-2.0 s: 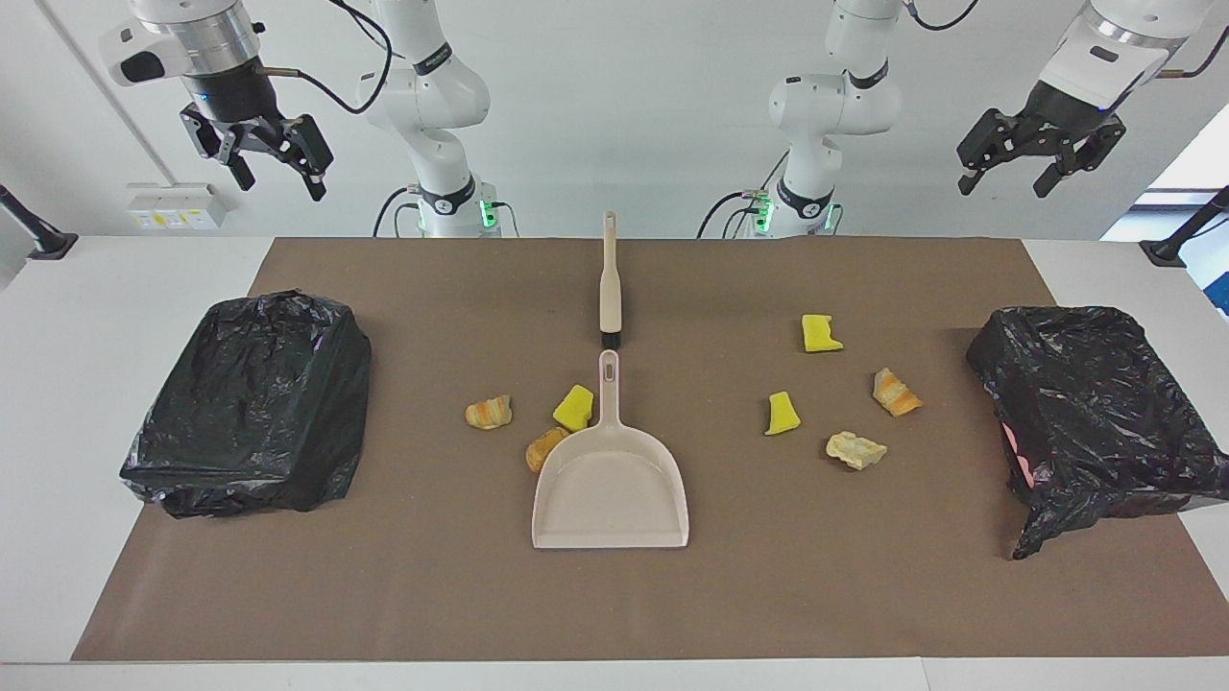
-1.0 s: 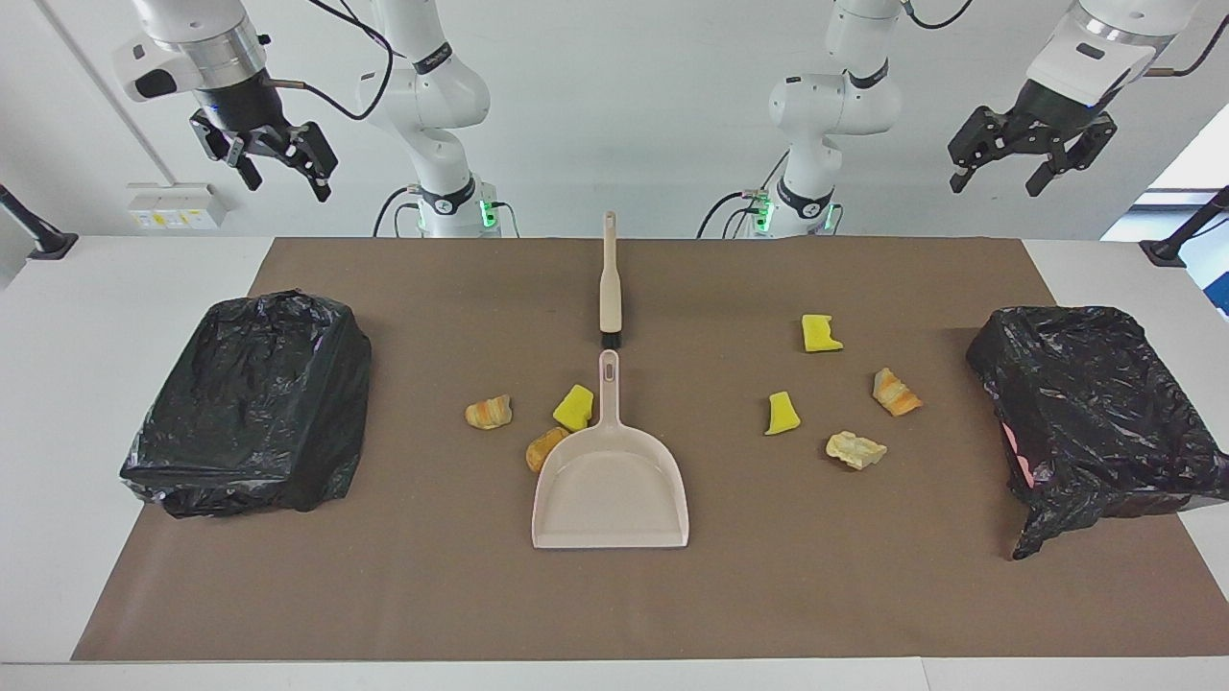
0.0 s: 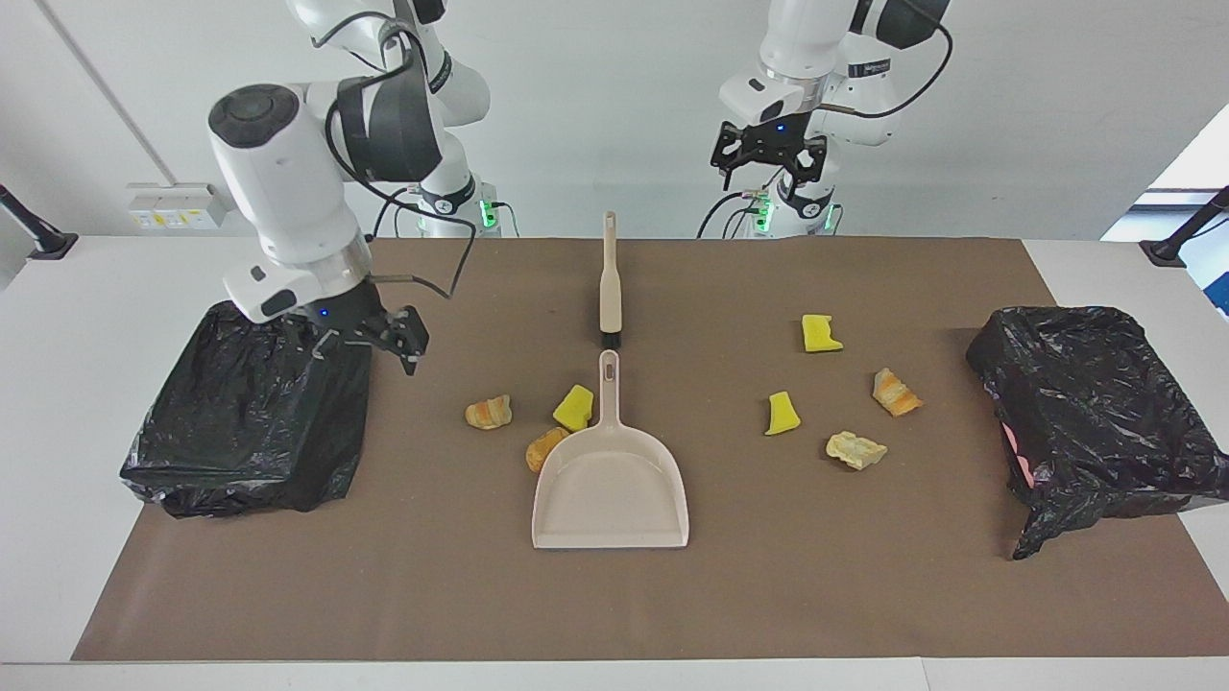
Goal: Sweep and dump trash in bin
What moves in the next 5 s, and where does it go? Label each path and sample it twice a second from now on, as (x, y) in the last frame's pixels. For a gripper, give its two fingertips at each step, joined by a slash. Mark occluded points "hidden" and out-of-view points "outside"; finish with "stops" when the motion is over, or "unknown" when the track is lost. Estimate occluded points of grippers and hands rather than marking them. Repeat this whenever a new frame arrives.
beige dustpan: (611, 480) (611, 480) (611, 480) (611, 480) (611, 480) (609, 480) (606, 476) (566, 436) (550, 408) (608, 401) (639, 385)
beige hand brush: (611, 288) (611, 288) (611, 288) (611, 288) hidden hidden (613, 292) (651, 304) (732, 339) (827, 372) (938, 369)
robot's left gripper: (723, 188)/(780, 197) (656, 195)/(708, 206) (620, 211)/(667, 220) (594, 232)/(639, 239) (589, 243)/(633, 249) (593, 253)/(626, 256) (608, 258)/(621, 258) (663, 275)/(675, 273) (763, 320)/(776, 316) (873, 333)/(886, 327) (900, 333)/(912, 327)
robot's right gripper: (341, 365)/(409, 367) (489, 422)/(550, 429) (551, 408)/(609, 410) (578, 405)/(633, 402) (578, 396)/(631, 393) (595, 396)/(614, 395) (558, 390)/(576, 383) (474, 350)/(491, 337) (498, 365)/(508, 349) (541, 375)/(546, 359) (576, 369)/(578, 353)

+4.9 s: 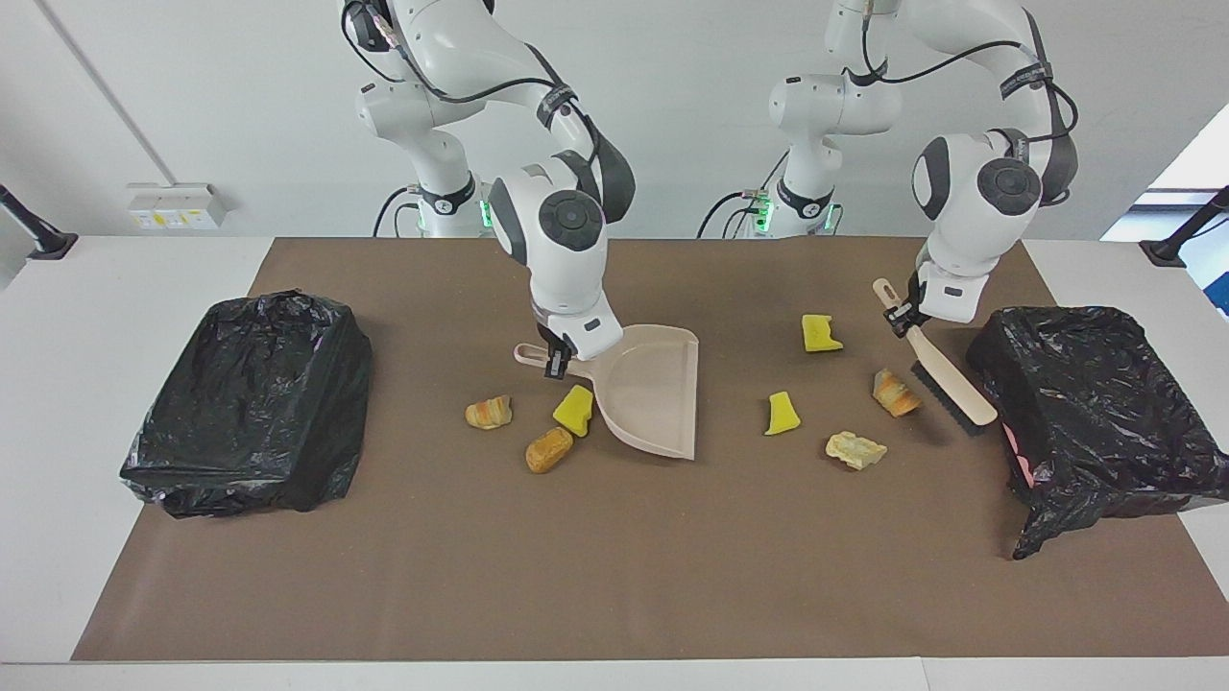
beige dustpan: (638, 386) (655, 381) (670, 377) stops
beige hand brush: (941, 367) (916, 387) (887, 397) (822, 393) (763, 368) (764, 316) (802, 308) (851, 294) (834, 312) (752, 342) (722, 338)
yellow L-shaped sponge piece: (820, 334) (820, 334) (820, 334) (820, 334) (820, 334) (820, 334) (820, 334) (820, 334) (815, 339) (738, 365) (697, 360)
yellow sponge piece: (782, 413) (782, 413) (782, 413) (766, 410) (712, 381) (654, 391) (653, 392) stops
orange striped bread piece: (895, 392) (885, 396) (860, 399) (797, 391) (746, 371) (670, 365) (668, 365) (668, 365) (666, 365) (664, 365) (656, 366)
pale bread chunk: (855, 449) (855, 449) (851, 449) (785, 446) (754, 442) stops
robot's left gripper: (902, 333)/(914, 327) (886, 353)/(899, 351) (857, 355)/(871, 356) (804, 346)/(817, 348) (742, 312)/(755, 316) (760, 266)/(774, 269) (807, 262)/(820, 258) (808, 268)/(818, 261) (764, 308)/(774, 302) (708, 304)/(720, 302) (718, 303)/(731, 304)
robot's right gripper: (575, 369)/(577, 353) (581, 368)/(584, 352) (603, 362)/(606, 347) (600, 367)/(603, 352) stops

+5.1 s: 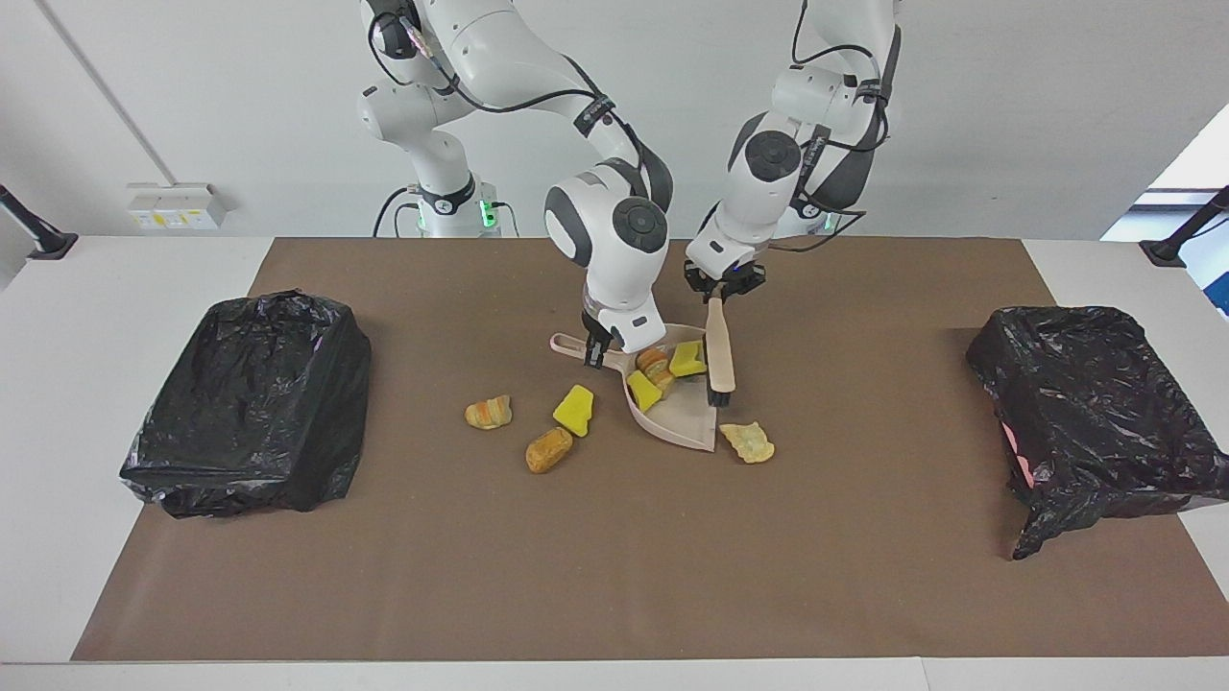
beige dustpan: (666, 382) (666, 382) (666, 382) (666, 382) (666, 382) (664, 384) (616, 385) (501, 362) (300, 316) (193, 313) (151, 333)
beige hand brush: (716, 338) (770, 370) (790, 410) (756, 390) (735, 369) (779, 329) (751, 291) (708, 270) (671, 265) (662, 267) (657, 267)
yellow L-shaped sponge piece: (689, 359) (695, 374) (695, 374) (695, 374) (695, 375) (703, 380) (657, 383) (545, 360) (349, 305) (245, 306) (236, 327)
yellow sponge piece: (643, 390) (643, 390) (643, 390) (643, 390) (641, 390) (639, 392) (588, 391) (466, 368) (263, 317) (155, 312) (161, 336)
orange striped bread piece: (655, 367) (655, 369) (655, 369) (655, 369) (655, 369) (655, 369) (608, 367) (499, 343) (309, 293) (205, 292) (199, 320)
pale bread chunk: (747, 441) (747, 441) (744, 441) (705, 416) (674, 405) (672, 407) (621, 408) (499, 389) (291, 338) (184, 335) (188, 365)
robot's left gripper: (733, 309)/(746, 310) (794, 359)/(808, 361) (792, 362)/(806, 367) (746, 332)/(758, 338) (762, 316)/(775, 320) (763, 271)/(777, 272) (722, 239)/(734, 238) (671, 229)/(683, 228) (650, 234)/(662, 233) (650, 235)/(661, 235) (639, 235)/(672, 235)
robot's right gripper: (591, 363)/(595, 348) (591, 363)/(596, 348) (591, 362)/(596, 348) (591, 362)/(596, 348) (591, 362)/(596, 348) (587, 362)/(592, 348) (515, 354)/(524, 339) (328, 299)/(342, 284) (143, 262)/(160, 247) (40, 273)/(56, 258) (33, 294)/(46, 277)

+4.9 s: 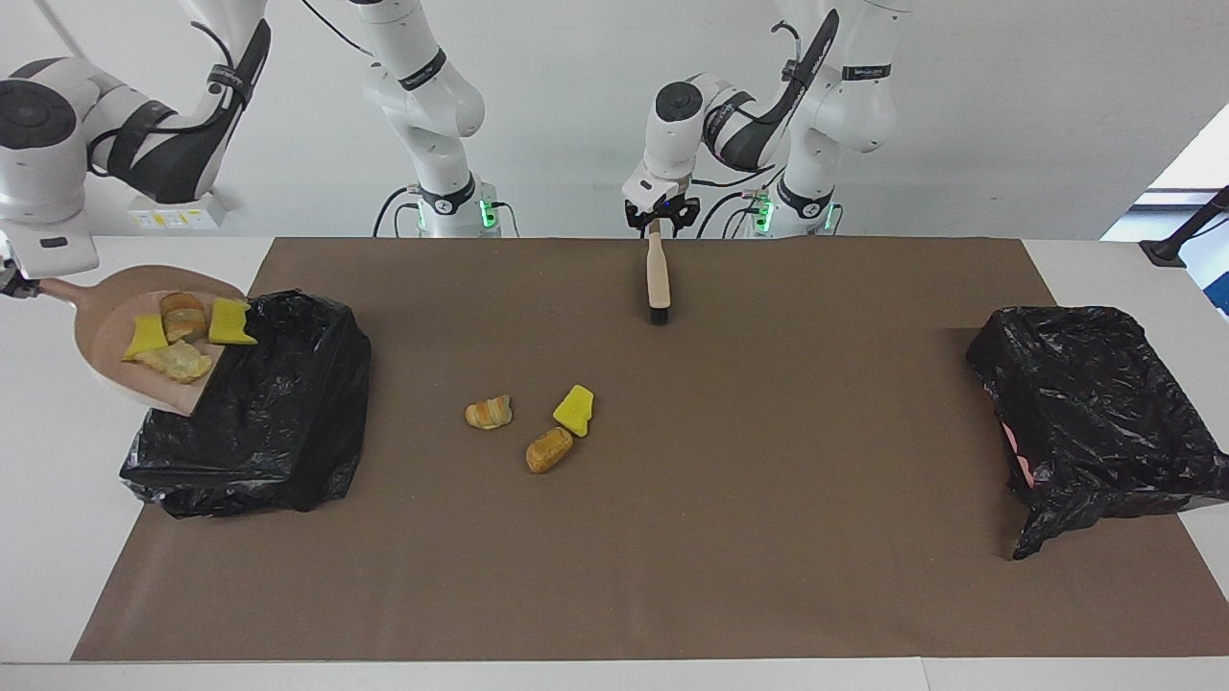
beige dustpan: (154, 334) (144, 331) (135, 327) (148, 302) (234, 313) (377, 352) (497, 408) (576, 452) (668, 493) (679, 492) (680, 491)
yellow L-shaped sponge piece: (230, 322) (250, 341) (256, 350) (255, 351) hidden (255, 351) stops
yellow sponge piece: (144, 336) (207, 336) (236, 337) (238, 338) hidden (238, 338) stops
orange striped bread piece: (182, 317) (244, 328) (295, 340) (310, 344) (311, 344) hidden (311, 344) stops
pale bread chunk: (179, 361) (216, 376) (222, 387) stops
robot's left gripper: (642, 235)/(671, 235) (647, 256)/(693, 256) (734, 272)/(792, 278) (829, 226)/(898, 234) (877, 221)/(948, 228) (915, 230)/(987, 234) stops
robot's right gripper: (31, 289)/(45, 273) (25, 295)/(36, 277) (7, 288)/(18, 269) outside/(6, 229) (129, 247)/(149, 234) (333, 273)/(355, 265) (496, 327)/(517, 323) (605, 380)/(625, 379) (654, 408)/(672, 407) (660, 405)/(679, 404) (645, 393)/(700, 389)

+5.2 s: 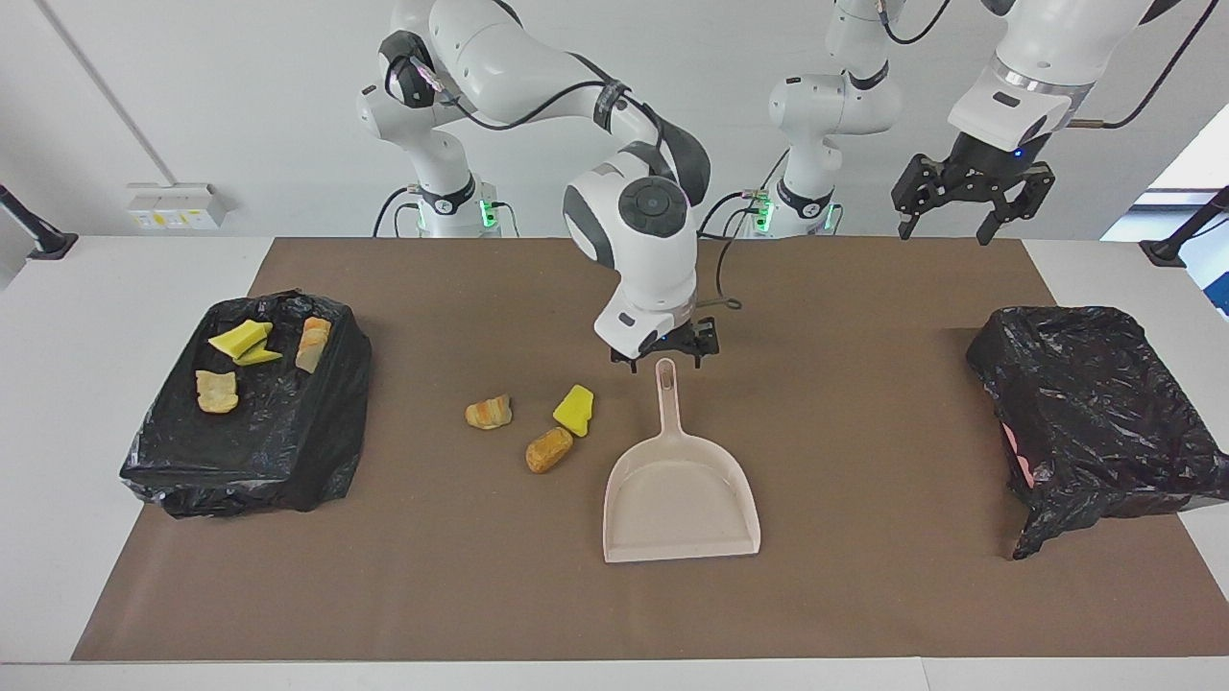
beige dustpan: (680, 491) (680, 491) (680, 491) (680, 491) (680, 491) (680, 491) (680, 491) (680, 491) (674, 490) (672, 466) (679, 430)
beige hand brush: hidden (657, 267) (657, 267) (657, 267) (657, 267) (657, 267) (657, 267) (657, 267) (616, 264) (541, 294) (486, 342)
robot's left gripper: (906, 236)/(979, 240) (840, 290)/(909, 300) (748, 336)/(809, 347) (665, 370)/(720, 381) (652, 379)/(705, 390) (649, 391)/(701, 401) (644, 396)/(697, 407) (644, 405)/(688, 415) (669, 418)/(688, 422) (704, 383)/(722, 391) (733, 373)/(744, 387)
robot's right gripper: (637, 368)/(695, 364) (620, 261)/(676, 256) (631, 222)/(679, 215) (632, 217)/(677, 212) (636, 230)/(679, 227) (636, 231)/(678, 228) (652, 233)/(664, 232) (652, 231)/(664, 231) (611, 218)/(623, 219) (553, 244)/(566, 245) (460, 298)/(474, 297)

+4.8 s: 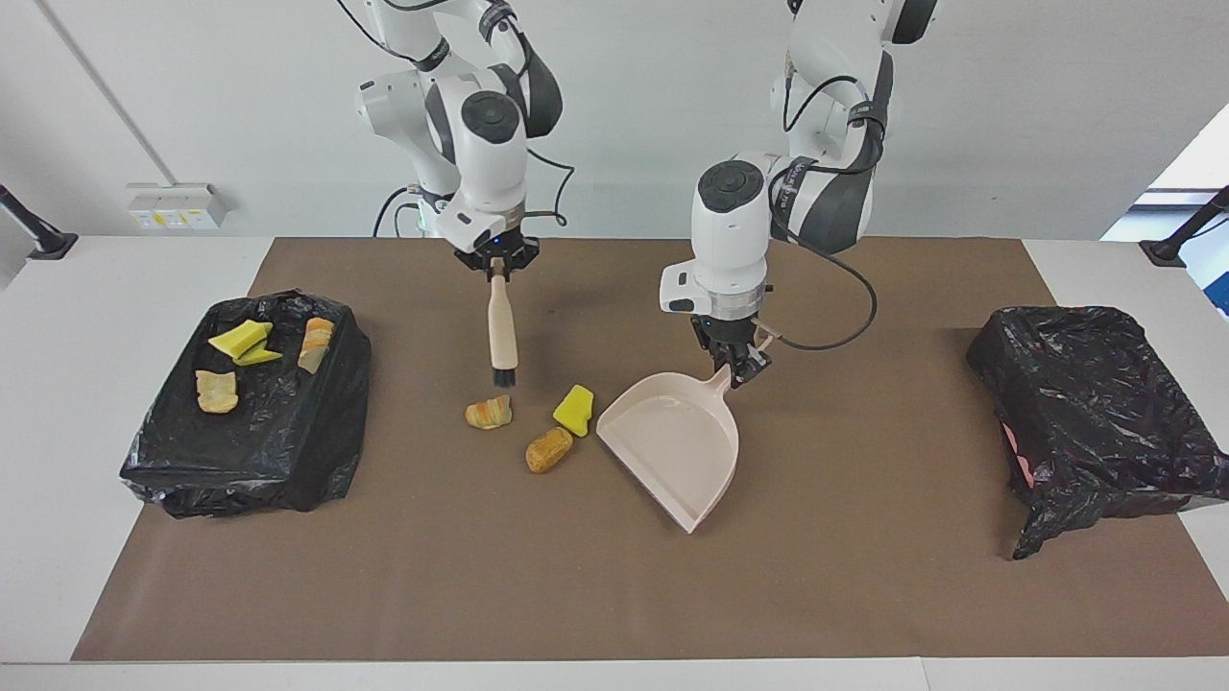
beige dustpan: (678, 440) (680, 416) (681, 396) (678, 389) (678, 381) (679, 378) (681, 385) (683, 393) (686, 396) (689, 399) (722, 401)
beige hand brush: (501, 322) (465, 369) (437, 407) (467, 402) (565, 374) (623, 353) (542, 386) (541, 397) (606, 368) (627, 345) (582, 298)
small croissant piece: (490, 411) (490, 411) (490, 411) (511, 405) (594, 383) (661, 366) (682, 367) (684, 374) (687, 376) (692, 378) (724, 382)
yellow sponge wedge: (574, 407) (574, 407) (574, 407) (592, 404) (660, 391) (679, 392) (679, 403) (684, 410) (700, 413) (716, 413) (747, 420)
brown bread roll: (547, 449) (547, 449) (547, 449) (550, 450) (559, 452) (563, 453) (563, 453) (600, 432) (654, 413) (680, 409) (704, 412)
robot's left gripper: (722, 372)/(736, 383) (750, 376)/(758, 391) (740, 357)/(746, 371) (737, 353)/(742, 367) (740, 350)/(745, 364) (742, 350)/(748, 364) (744, 352)/(752, 366) (744, 356)/(753, 370) (747, 357)/(755, 371) (760, 362)/(768, 376) (825, 365)/(833, 380)
robot's right gripper: (501, 273)/(515, 273) (449, 326)/(464, 324) (427, 358)/(441, 357) (494, 349)/(508, 348) (583, 325)/(596, 323) (623, 301)/(636, 298) (495, 344)/(510, 343) (503, 382)/(517, 378) (586, 319)/(598, 314) (596, 287)/(609, 283) (588, 224)/(603, 222)

